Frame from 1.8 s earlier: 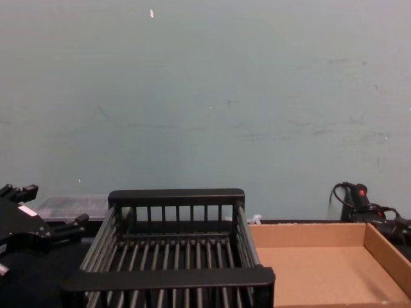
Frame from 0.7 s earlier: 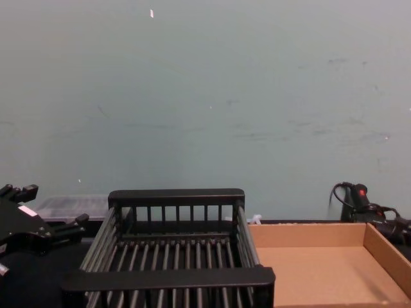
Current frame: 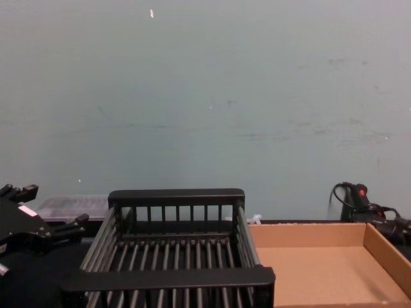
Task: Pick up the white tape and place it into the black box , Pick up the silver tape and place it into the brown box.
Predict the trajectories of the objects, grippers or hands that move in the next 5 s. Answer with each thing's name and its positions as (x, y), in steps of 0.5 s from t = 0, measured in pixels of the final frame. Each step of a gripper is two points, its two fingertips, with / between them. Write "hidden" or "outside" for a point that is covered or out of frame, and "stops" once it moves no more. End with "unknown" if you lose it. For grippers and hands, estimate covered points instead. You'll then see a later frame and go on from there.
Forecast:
robot's right gripper: (400, 216)/outside outside outside outside outside outside outside outside outside outside outside

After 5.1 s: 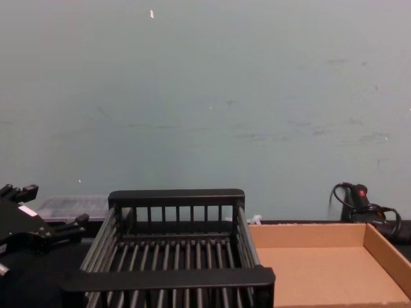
silver tape roll: hidden hidden hidden hidden hidden (398, 250) (384, 246) (365, 242) (347, 240) (341, 247) (344, 258)
robot's right gripper: outside outside outside outside outside outside (394, 222)/(402, 220) (376, 221)/(383, 220) (355, 222)/(363, 220) (343, 220)/(350, 218) (339, 220)/(353, 217)

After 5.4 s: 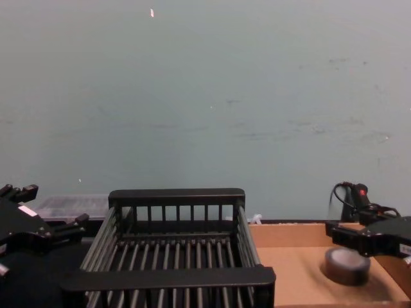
robot's right gripper: (330, 222)/(360, 214) (325, 224)/(367, 213) (329, 221)/(371, 212) (338, 226)/(380, 217) (349, 249)/(392, 234) (341, 274)/(383, 249) outside/(357, 272) outside/(334, 306) outside outside outside

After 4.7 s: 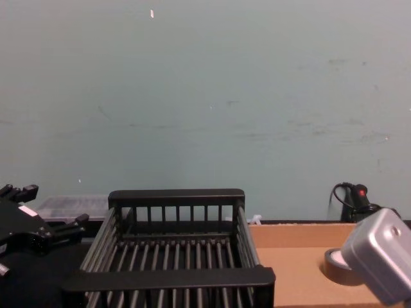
white tape roll: hidden hidden hidden hidden hidden hidden hidden (249, 307) (260, 293) (265, 269) (253, 237)
robot's right gripper: outside outside outside outside outside outside outside outside (288, 264)/(293, 260) (292, 242)/(297, 239) (277, 209)/(282, 208)

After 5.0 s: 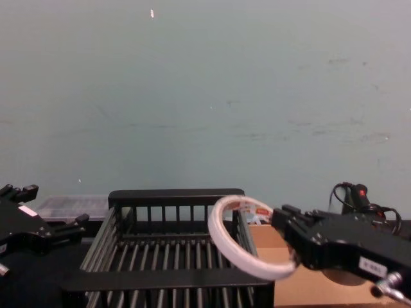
white tape roll: (253, 237) (241, 219) (229, 205) (215, 207) (201, 209) (203, 230) (205, 252) (207, 273) stops
robot's right gripper: (277, 209)/(282, 208) (265, 196)/(270, 195) (253, 183)/(257, 182) (234, 185)/(238, 183) (222, 187)/(227, 186) (217, 188)/(230, 184) (207, 191)/(239, 181) (203, 192)/(243, 180) (211, 193)/(253, 180) (232, 195)/(275, 182) (258, 194)/(305, 182)

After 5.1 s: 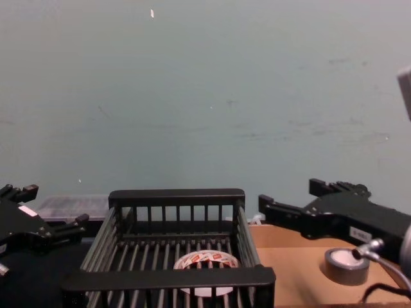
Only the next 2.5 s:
robot's right gripper: (265, 196)/(312, 183) (304, 203)/(356, 192) (320, 229)/(373, 220) stops

